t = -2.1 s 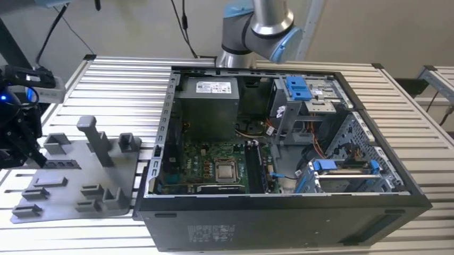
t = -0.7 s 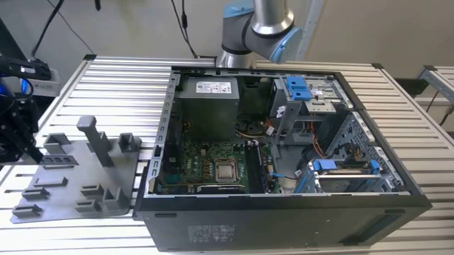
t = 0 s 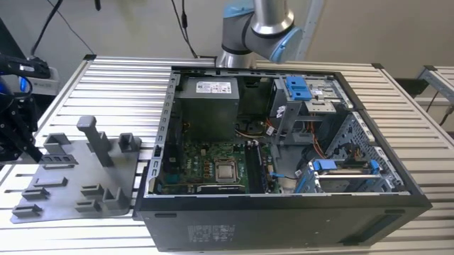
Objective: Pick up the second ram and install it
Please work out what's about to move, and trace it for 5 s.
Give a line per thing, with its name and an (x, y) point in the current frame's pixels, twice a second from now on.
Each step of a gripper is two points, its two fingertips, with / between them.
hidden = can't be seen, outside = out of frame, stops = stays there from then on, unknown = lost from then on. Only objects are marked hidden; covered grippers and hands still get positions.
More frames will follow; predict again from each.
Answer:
RAM stick: (39, 159) (38, 158) (37, 158) (36, 156) (35, 154) (33, 153) (31, 151) (29, 148) (26, 146) (24, 144) (21, 141)
gripper: (36, 160)/(35, 163) (36, 160)/(35, 162) (35, 159)/(34, 161) (33, 157)/(32, 159) (32, 156)/(31, 158) (31, 155)/(29, 157) (29, 152)/(27, 155) (26, 150)/(25, 152) (24, 147)/(22, 149) (22, 145)/(20, 147) (19, 143)/(18, 145)

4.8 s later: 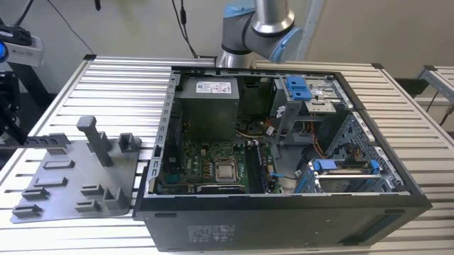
RAM stick: (22, 142) (19, 139) (16, 136) (13, 133) (10, 130) (8, 128) (6, 125) (3, 122) (9, 122) (16, 121) (23, 121)
gripper: (20, 144)/(19, 146) (18, 141)/(16, 143) (15, 138)/(13, 140) (11, 134)/(10, 136) (9, 131)/(7, 133) (5, 127)/(3, 129) (2, 124)/(0, 126) (0, 122)/outside (2, 122)/(0, 124) (10, 122)/(8, 124) (19, 122)/(17, 124)

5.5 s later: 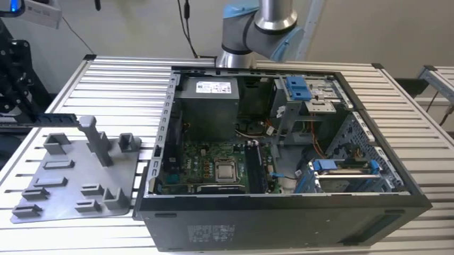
RAM stick: (30, 120) (40, 120) (50, 120) (60, 120) (70, 120) (78, 119) (87, 119) (96, 119) (103, 119) (110, 119) (116, 119)
gripper: (29, 121)/(27, 124) (40, 121)/(38, 123) (51, 121)/(50, 123) (59, 120)/(58, 122) (69, 120)/(68, 122) (78, 120)/(77, 122) (87, 120)/(86, 122) (95, 120)/(94, 122) (103, 119)/(102, 122) (110, 119)/(109, 121) (117, 119)/(116, 121)

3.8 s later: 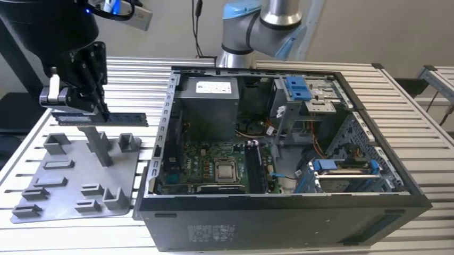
RAM stick: (101, 119) (107, 119) (114, 119) (120, 119) (127, 119) (134, 119) (142, 119) (151, 119) (160, 119) (168, 119) (176, 119)
gripper: (100, 120)/(99, 122) (107, 119)/(107, 122) (114, 119)/(114, 121) (121, 119)/(120, 121) (128, 119)/(127, 121) (135, 119)/(134, 121) (142, 119)/(142, 121) (151, 119)/(151, 121) (159, 119)/(159, 121) (167, 119)/(167, 121) (175, 119)/(175, 120)

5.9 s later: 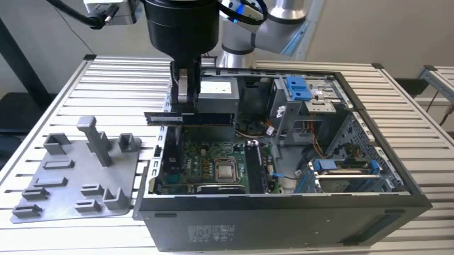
RAM stick: (190, 119) (198, 119) (206, 119) (214, 119) (221, 119) (229, 119) (236, 119) (244, 119) (251, 119) (258, 119) (265, 119)
gripper: (189, 118)/(189, 120) (197, 118)/(197, 120) (205, 118)/(205, 120) (213, 118)/(213, 120) (221, 118)/(221, 120) (228, 118)/(228, 120) (236, 118)/(236, 120) (243, 118)/(243, 120) (250, 118)/(250, 120) (257, 117)/(258, 119) (264, 117)/(265, 119)

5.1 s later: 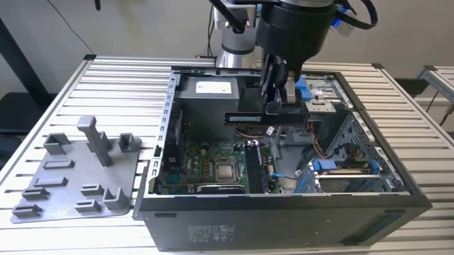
RAM stick: (267, 119) (273, 119) (279, 119) (284, 119) (285, 119) (285, 118) (284, 114) (282, 107) (280, 102) (278, 99) (277, 95)
gripper: (266, 117)/(266, 119) (272, 117)/(272, 119) (277, 117)/(278, 119) (283, 117)/(283, 119) (285, 117)/(286, 119) (285, 117)/(286, 119) (284, 114)/(285, 116) (282, 108)/(282, 109) (280, 101)/(280, 103) (278, 98)/(279, 100) (277, 94)/(277, 95)

